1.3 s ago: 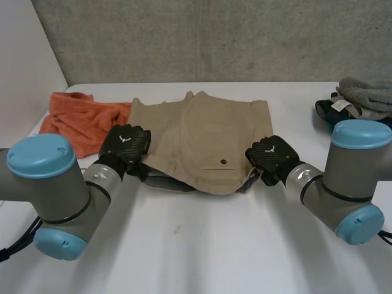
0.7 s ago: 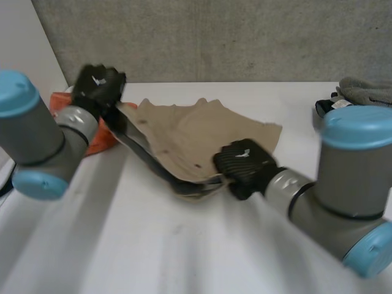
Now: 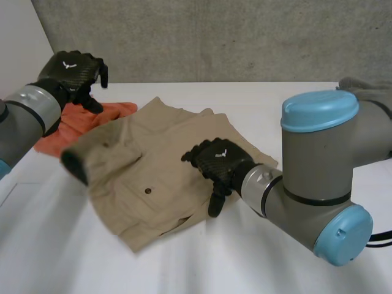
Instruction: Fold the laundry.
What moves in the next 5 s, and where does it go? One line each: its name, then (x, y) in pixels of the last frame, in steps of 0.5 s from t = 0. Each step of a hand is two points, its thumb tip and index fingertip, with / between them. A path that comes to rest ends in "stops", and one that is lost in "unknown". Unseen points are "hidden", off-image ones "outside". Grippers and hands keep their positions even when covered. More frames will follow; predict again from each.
khaki shorts: (163, 171) (159, 171) (159, 171) (161, 165) (187, 155) (192, 162) (193, 165) (212, 141) (231, 150) (236, 167) (236, 160)
left robot hand: (100, 111)/(104, 86) (82, 146)/(96, 107) (77, 165)/(92, 126) (78, 156)/(91, 115) (93, 149)/(109, 102) (122, 178)/(146, 137) (127, 197)/(150, 173) (170, 164)/(188, 145) (224, 163)/(247, 122) (187, 186)/(212, 145) (135, 168)/(151, 144)
right robot hand: (213, 215)/(183, 160) (195, 242)/(168, 189) (184, 248)/(153, 198) (167, 219)/(146, 192) (239, 179)/(230, 167) (266, 180)/(257, 170) (267, 185)/(258, 176) (282, 119)/(274, 108) (305, 98)/(299, 61) (307, 177)/(292, 126) (299, 208)/(282, 172)

